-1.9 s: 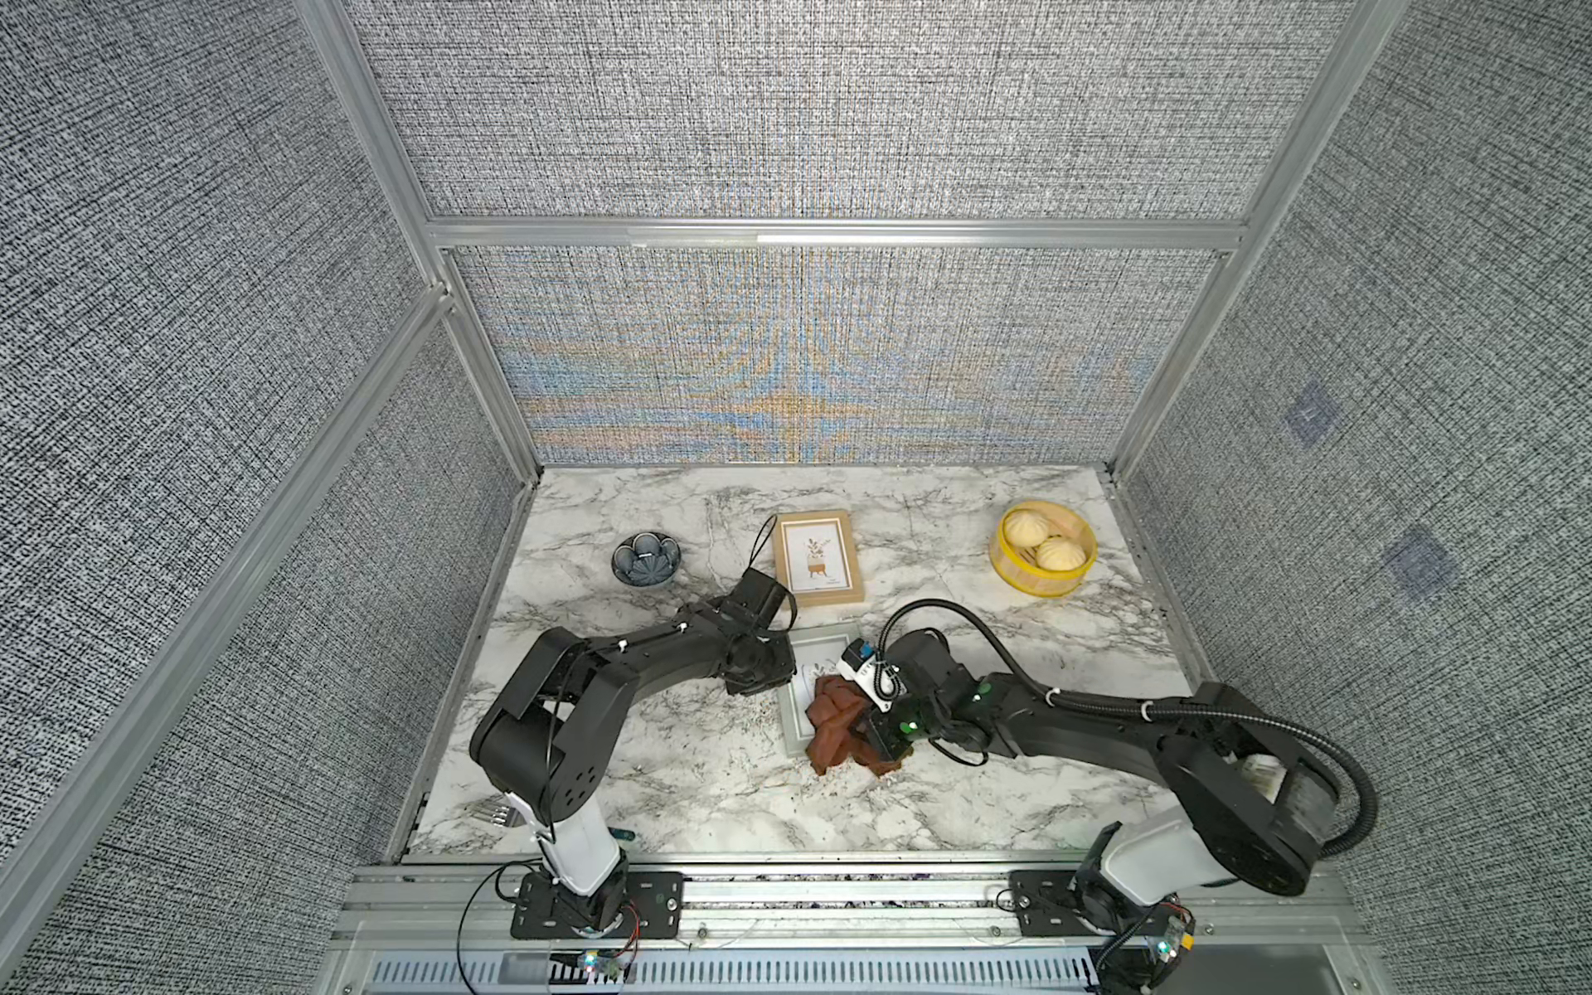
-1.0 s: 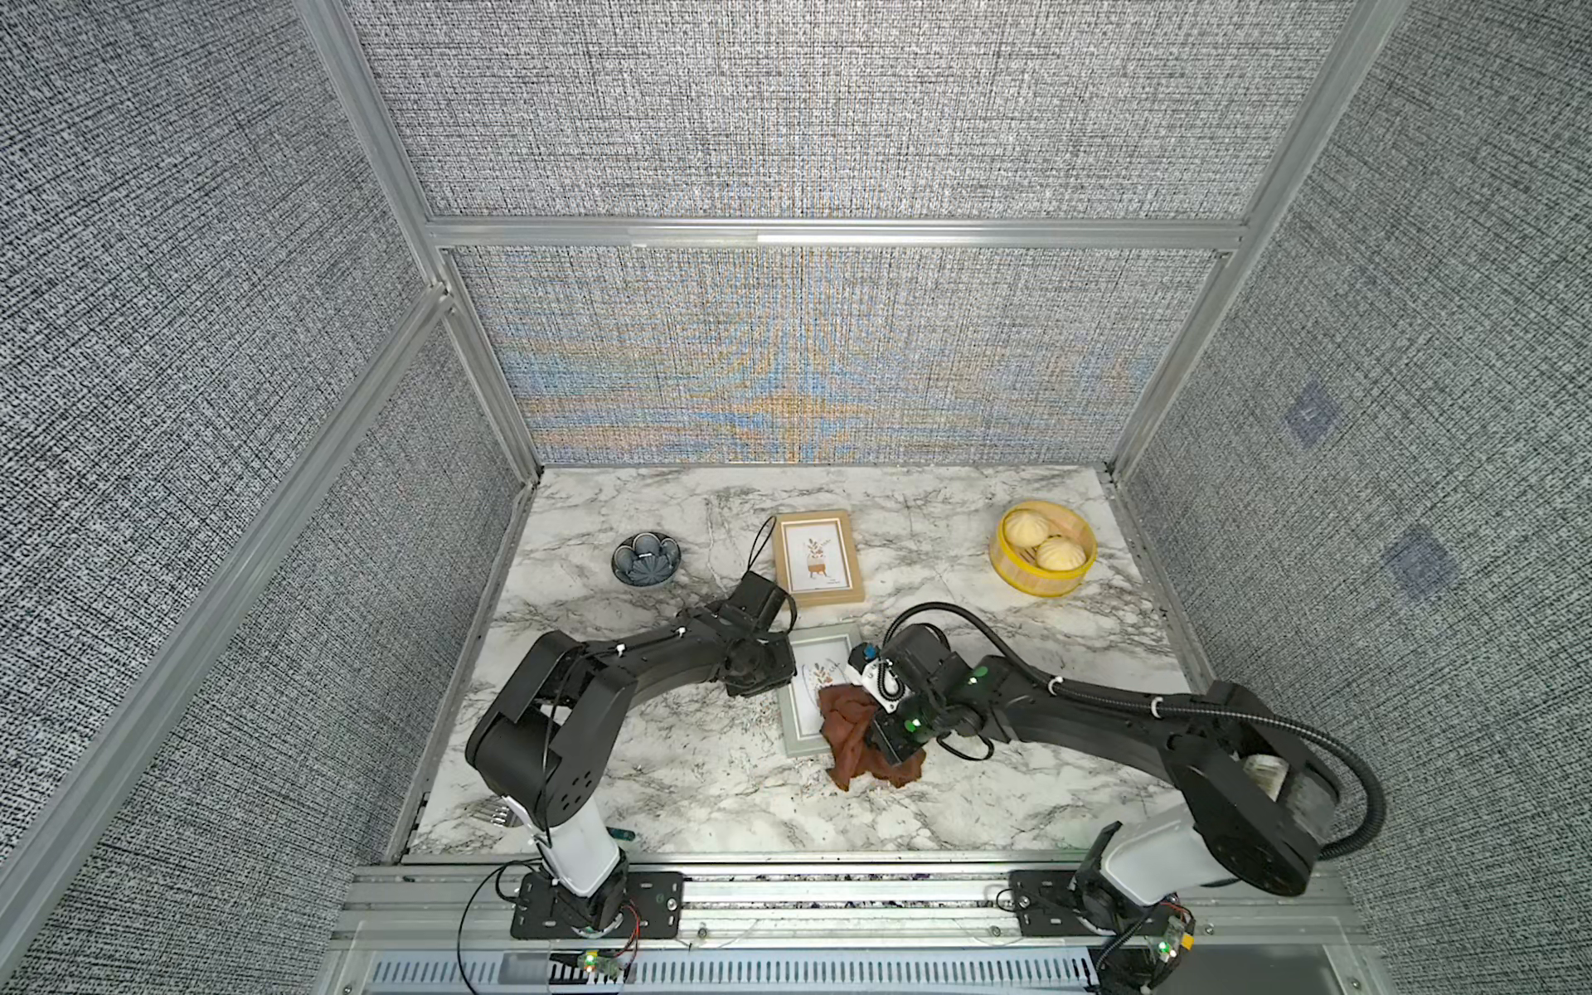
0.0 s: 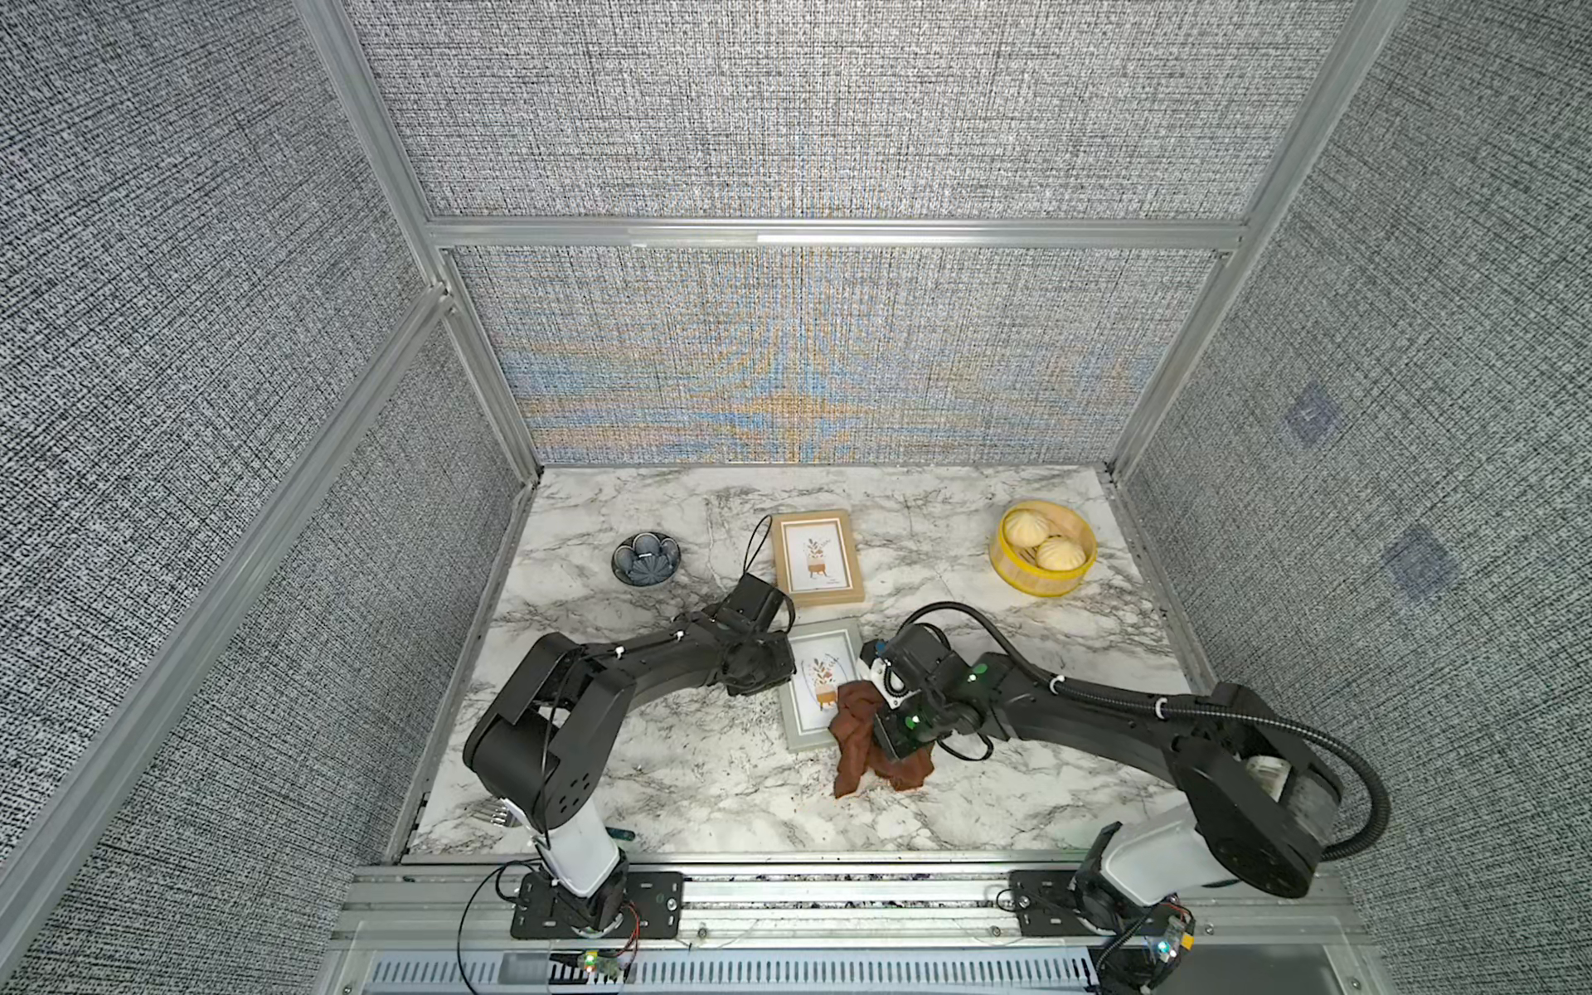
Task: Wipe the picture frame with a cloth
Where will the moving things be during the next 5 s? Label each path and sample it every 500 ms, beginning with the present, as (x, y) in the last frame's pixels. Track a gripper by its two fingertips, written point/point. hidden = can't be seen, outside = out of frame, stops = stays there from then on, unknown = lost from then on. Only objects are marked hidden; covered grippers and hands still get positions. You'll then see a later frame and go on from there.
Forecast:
brown cloth: (876, 741) (841, 726) (841, 726) (858, 721) (870, 717) (904, 705) (950, 683) (939, 691) (929, 714) (898, 668) (804, 609)
robot's left gripper: (774, 679)/(786, 675) (791, 673)/(801, 667) (790, 668)/(795, 666) (790, 672)/(794, 670) (790, 672)/(794, 670) (791, 672)/(794, 670) (790, 662)/(802, 657) (788, 681)/(809, 671) (793, 700)/(808, 693) (780, 700)/(804, 690) (756, 707)/(776, 697)
robot's right gripper: (874, 738)/(877, 737) (836, 728)/(839, 726) (865, 718)/(868, 717) (834, 727)/(837, 726) (850, 722)/(853, 720) (904, 699)/(907, 699) (955, 665)/(959, 665) (914, 683)/(917, 683) (895, 723)/(898, 723) (920, 663)/(923, 663) (791, 592)/(793, 591)

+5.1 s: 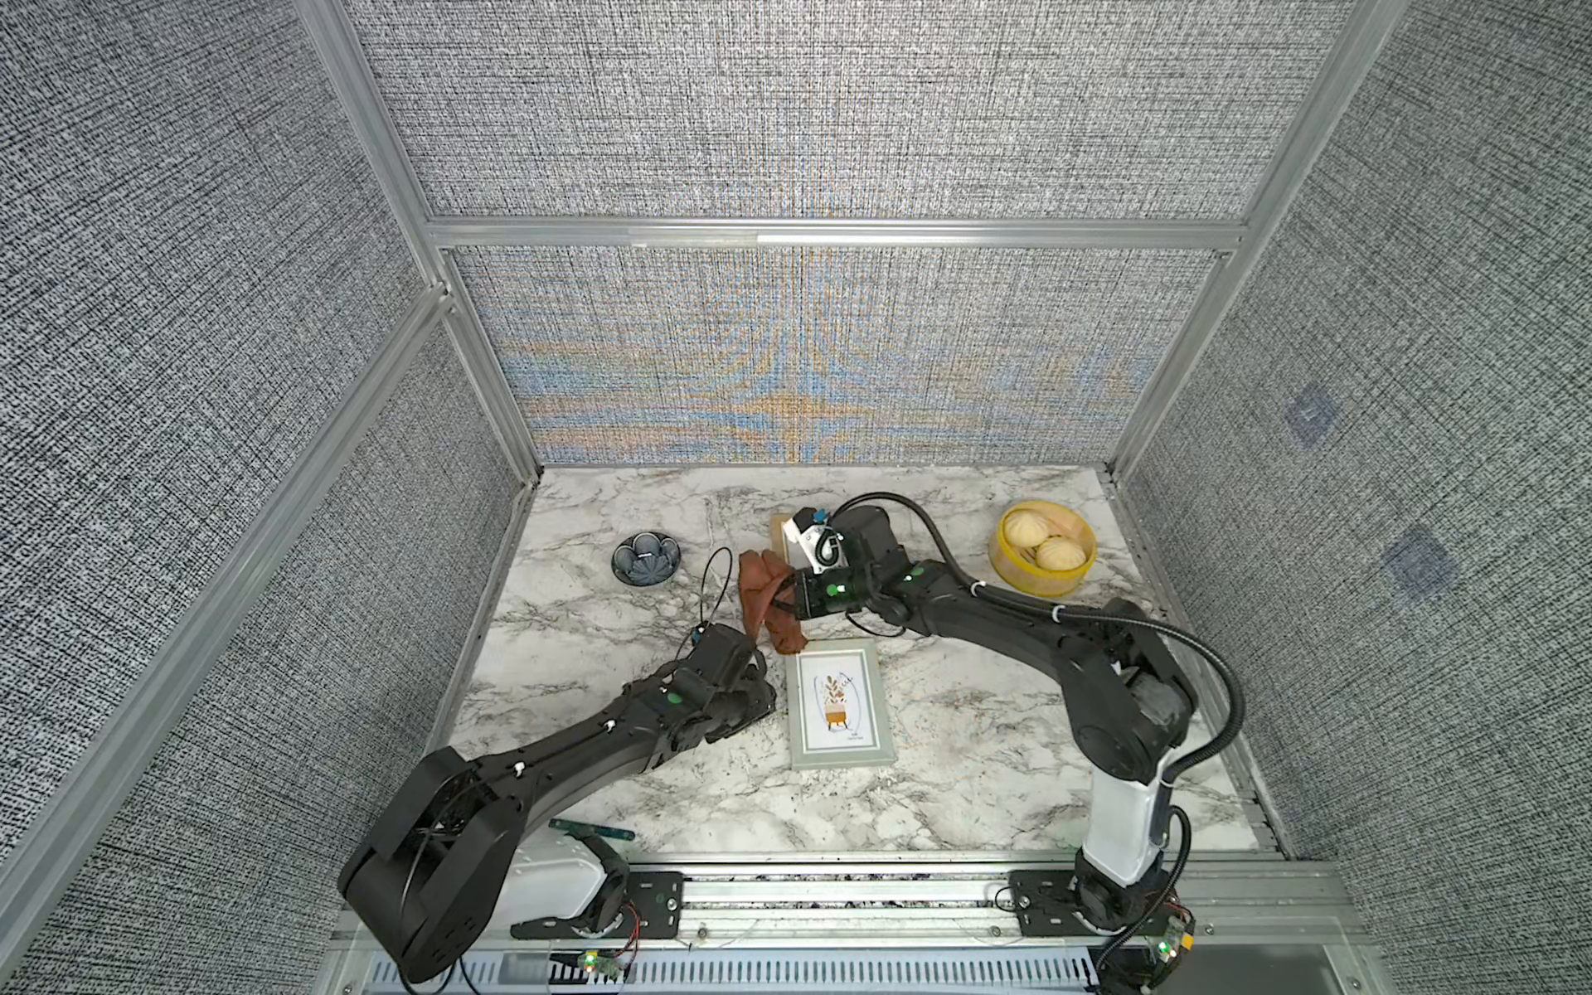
brown cloth: (771, 599) (776, 629) (780, 632) (807, 632) (809, 634) (799, 637) (798, 637) (826, 630) (794, 639) (872, 616) (850, 611)
robot's left gripper: (752, 705)/(773, 692) (781, 702)/(797, 691) (785, 701)/(794, 696) (785, 703)/(793, 696) (785, 701)/(794, 696) (784, 701)/(792, 696) (784, 700)/(791, 695) (783, 700)/(790, 696) (784, 700)/(790, 696) (780, 698)/(790, 692) (742, 635)/(785, 612)
robot's right gripper: (768, 596)/(770, 596) (775, 625)/(778, 625) (784, 633)/(786, 633) (835, 635)/(838, 634) (805, 638)/(807, 637) (840, 632)/(843, 631) (819, 640)/(821, 640) (835, 628)/(837, 628) (787, 640)/(789, 640) (899, 618)/(901, 618) (859, 607)/(861, 607)

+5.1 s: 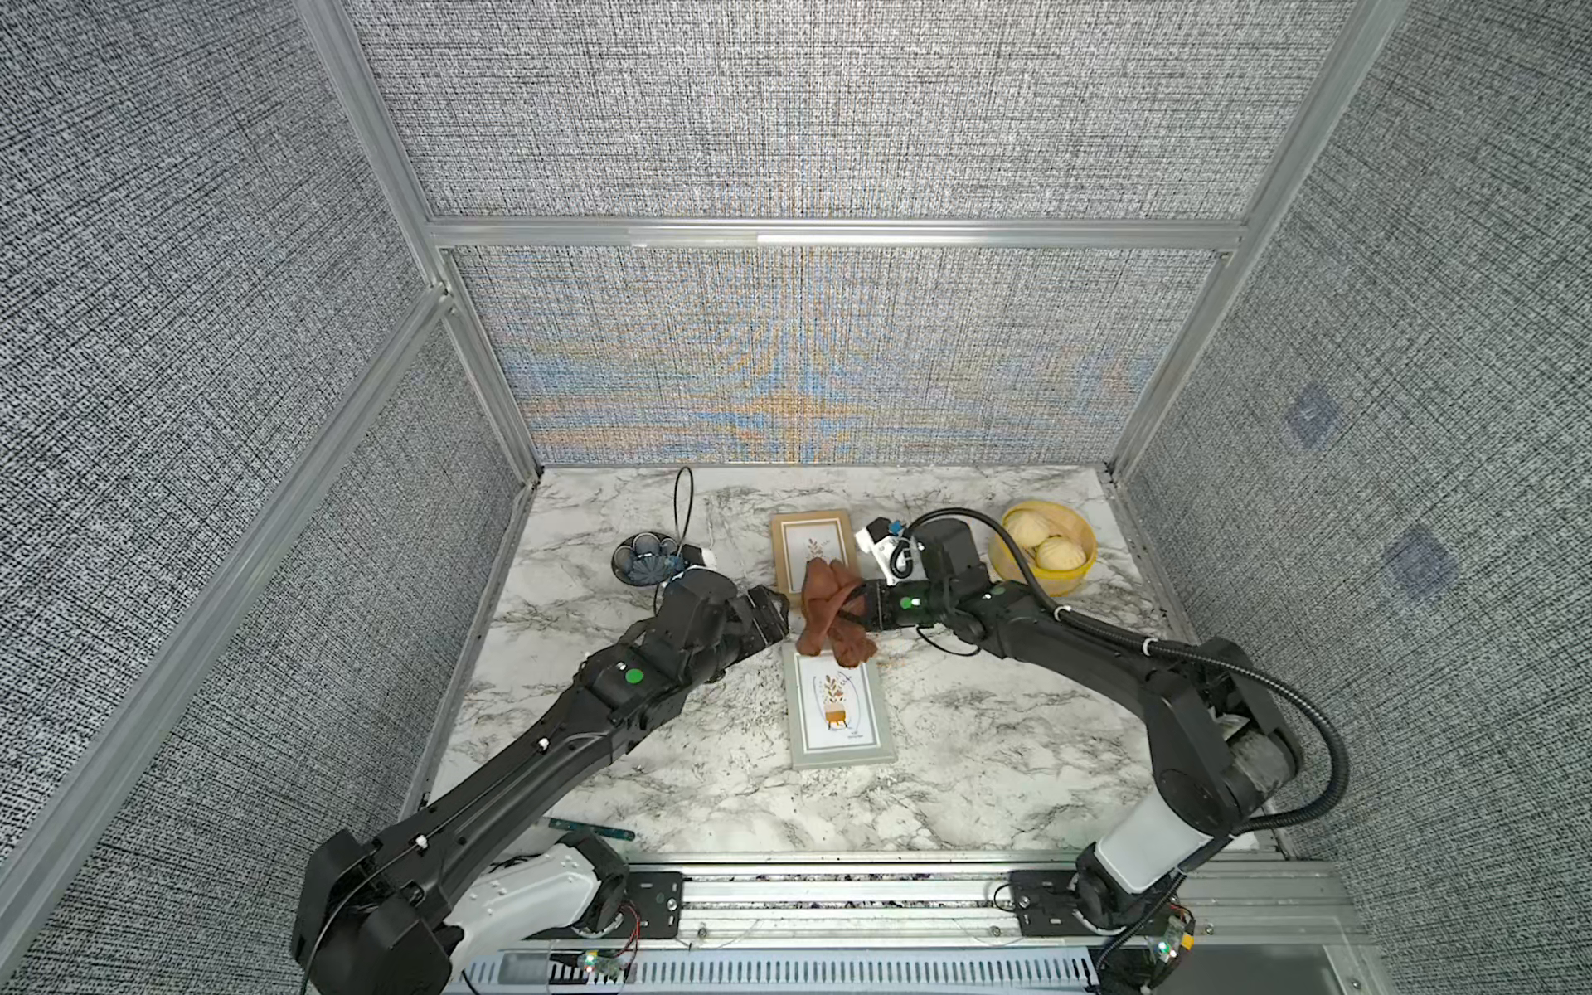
brown cloth: (833, 612) (784, 617) (784, 624) (754, 647) (679, 697) (719, 713) (754, 710) (754, 716) (752, 733) (749, 751) (743, 751)
robot's left gripper: (739, 624)/(784, 600) (741, 625)/(781, 598) (780, 600)/(787, 593) (726, 607)/(730, 605) (684, 647)/(688, 646) (750, 668)/(754, 667) (788, 657)/(791, 656) (787, 674)/(790, 673) (795, 690)/(798, 689) (794, 722)/(798, 721) (753, 689)/(757, 688)
robot's right gripper: (832, 607)/(834, 607) (780, 612)/(782, 612) (782, 616)/(783, 616) (858, 636)/(892, 631) (868, 652)/(888, 650) (862, 666)/(874, 666) (863, 662)/(870, 662) (857, 660)/(862, 661) (857, 656)/(865, 657) (869, 659)/(876, 660) (870, 665)/(891, 666)

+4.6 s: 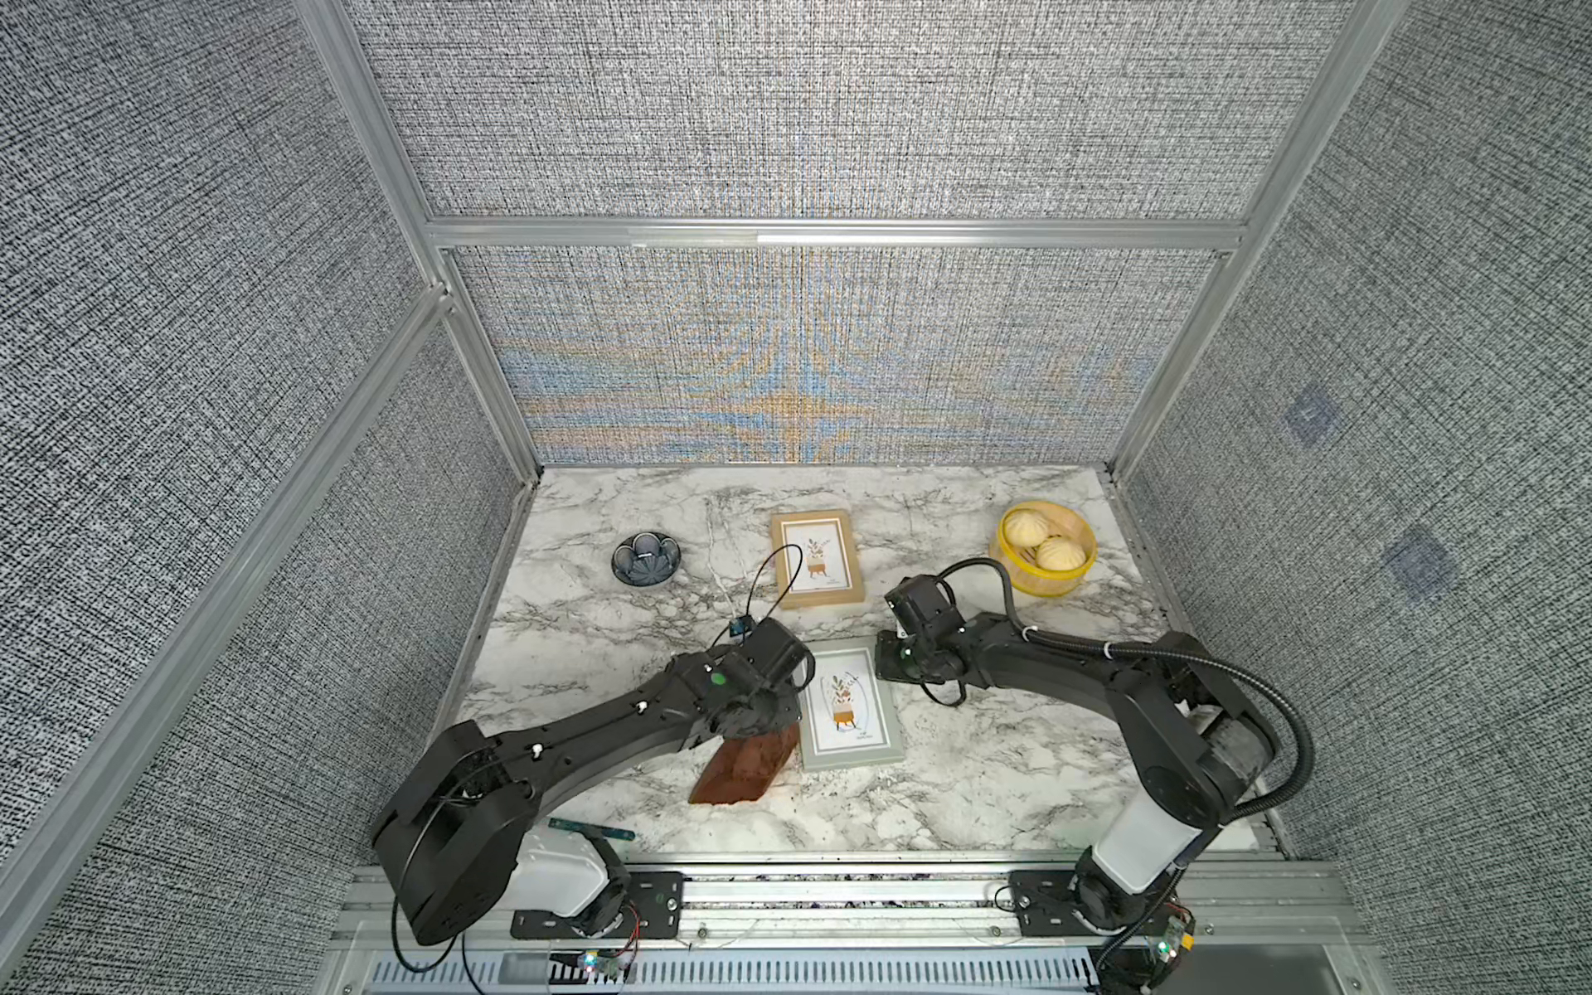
brown cloth: (749, 756) (741, 749) (761, 726) (771, 716) (771, 734) (769, 769) (769, 731) (771, 714) (773, 740) (777, 781) (776, 783)
robot's left gripper: (777, 708)/(781, 707) (758, 686)/(762, 686) (788, 669)/(792, 669) (794, 659)/(798, 659) (802, 685)/(806, 685) (803, 725)/(807, 725) (786, 669)/(789, 669) (794, 658)/(798, 658) (799, 689)/(802, 688) (808, 735)/(812, 735) (799, 723)/(803, 722)

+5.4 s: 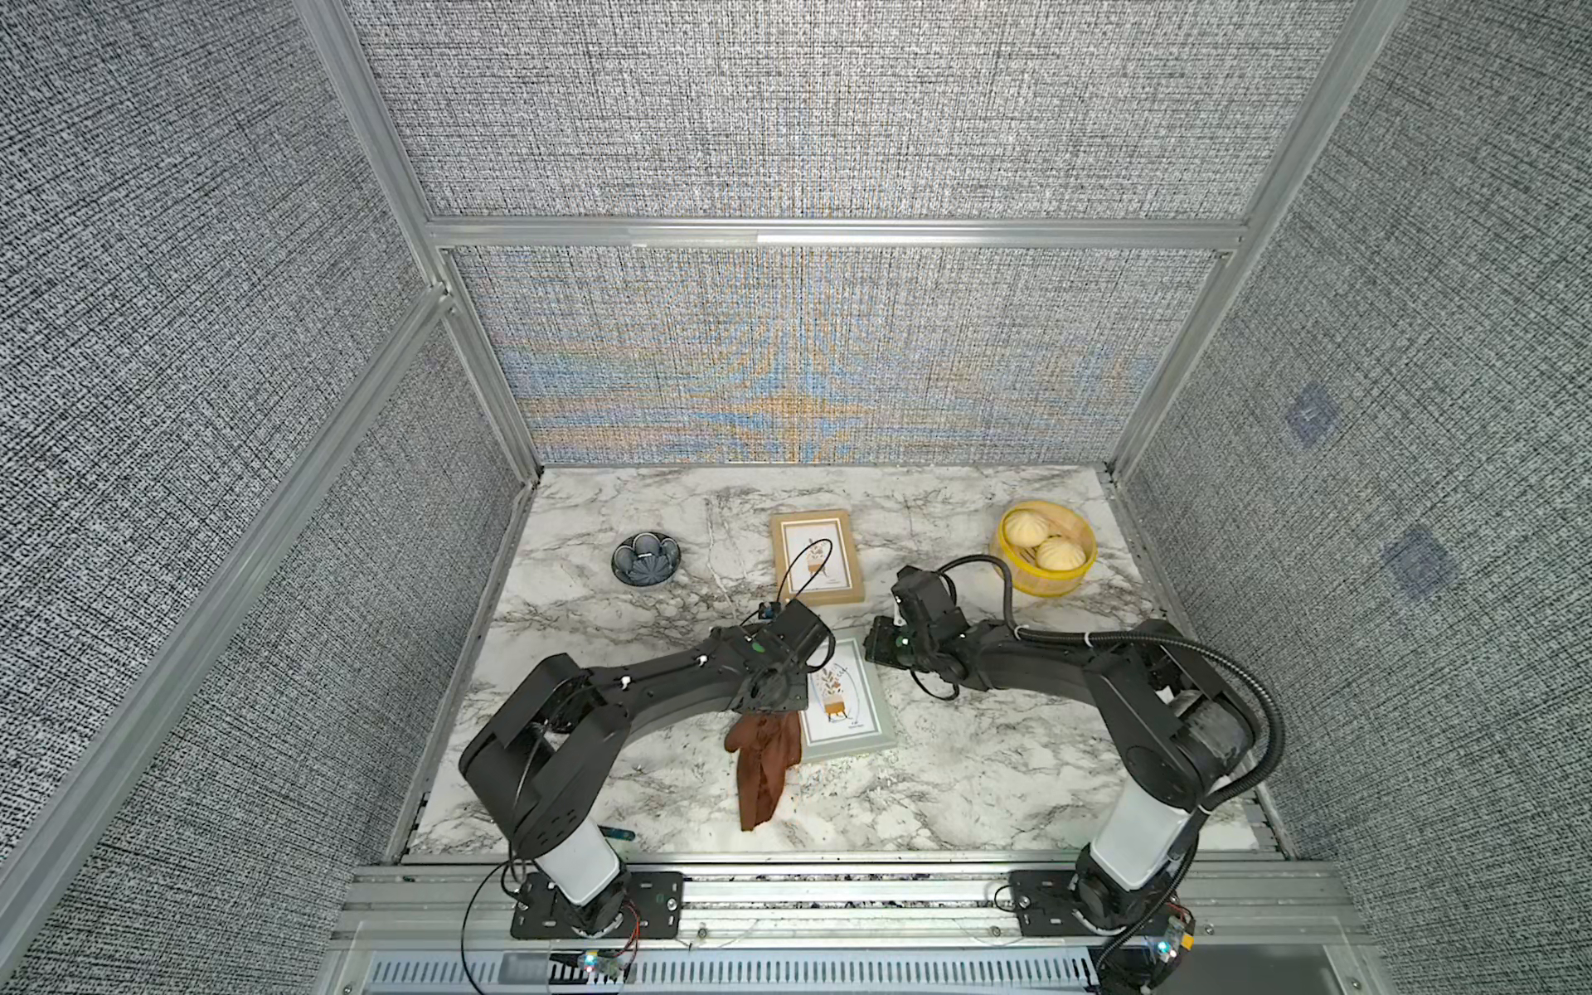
brown cloth: (764, 759) (754, 700) (763, 681) (758, 705) (754, 729) (771, 679) (764, 701) (774, 672) (784, 643) (833, 600) (851, 584)
robot's left gripper: (776, 692)/(780, 691) (786, 627)/(789, 627) (785, 620)/(789, 620) (789, 640)/(792, 640) (780, 677)/(784, 676) (792, 625)/(796, 625) (786, 654)/(789, 654) (742, 701)/(746, 701) (760, 610)/(764, 609) (836, 558)/(839, 556) (870, 541)/(872, 539)
robot's right gripper: (871, 650)/(873, 651) (873, 647)/(876, 648) (874, 647)/(876, 647) (874, 647)/(876, 647) (874, 647)/(875, 648) (872, 647)/(874, 647) (872, 646)/(874, 647) (871, 645)/(874, 645) (866, 613)/(899, 619) (858, 587)/(875, 603) (854, 576)/(858, 583)

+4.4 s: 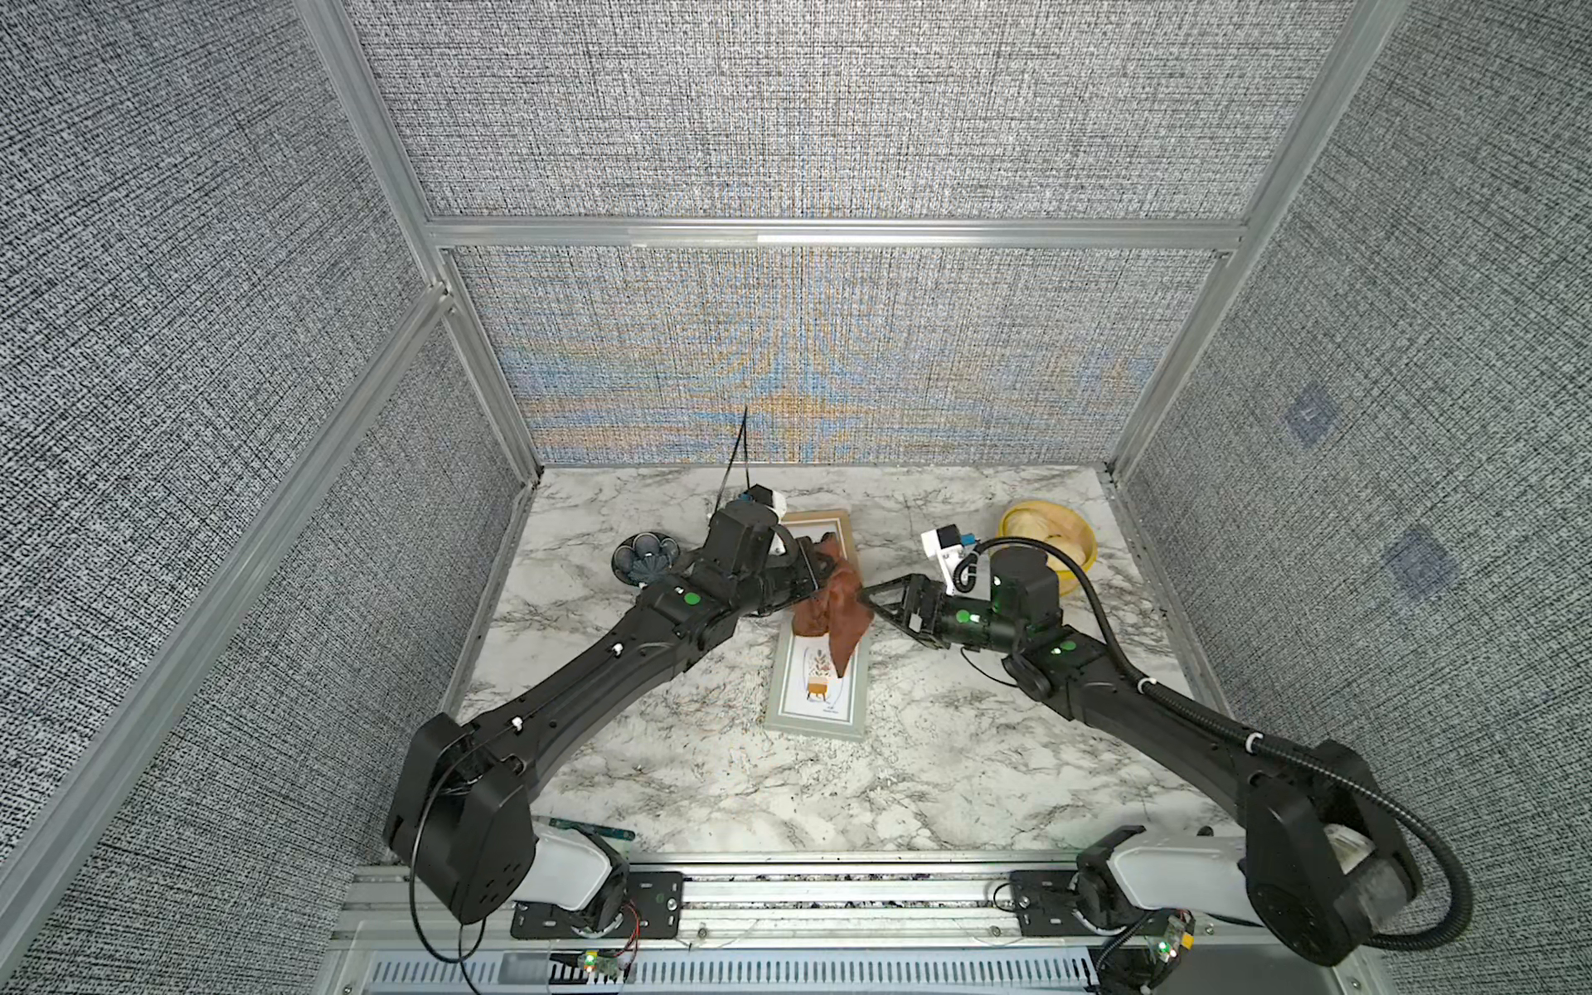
brown cloth: (831, 602) (849, 586) (857, 596) (834, 633) (816, 665) (820, 673) (827, 681) (827, 665) (828, 664) (829, 652) (838, 679)
robot's left gripper: (828, 563)/(831, 561) (871, 542)/(872, 540) (811, 581)/(836, 551) (727, 675)/(755, 661) (764, 684)/(781, 677) (775, 688)/(783, 685) (785, 697)/(792, 694) stops
robot's right gripper: (859, 593)/(878, 609) (853, 575)/(858, 585) (869, 585)/(871, 586) (813, 643)/(816, 643) (813, 681)/(815, 681) (813, 684)/(816, 684) (816, 695)/(819, 694) (820, 652)/(823, 652) (819, 699)/(821, 698) (813, 637)/(816, 637) (825, 688)/(828, 687)

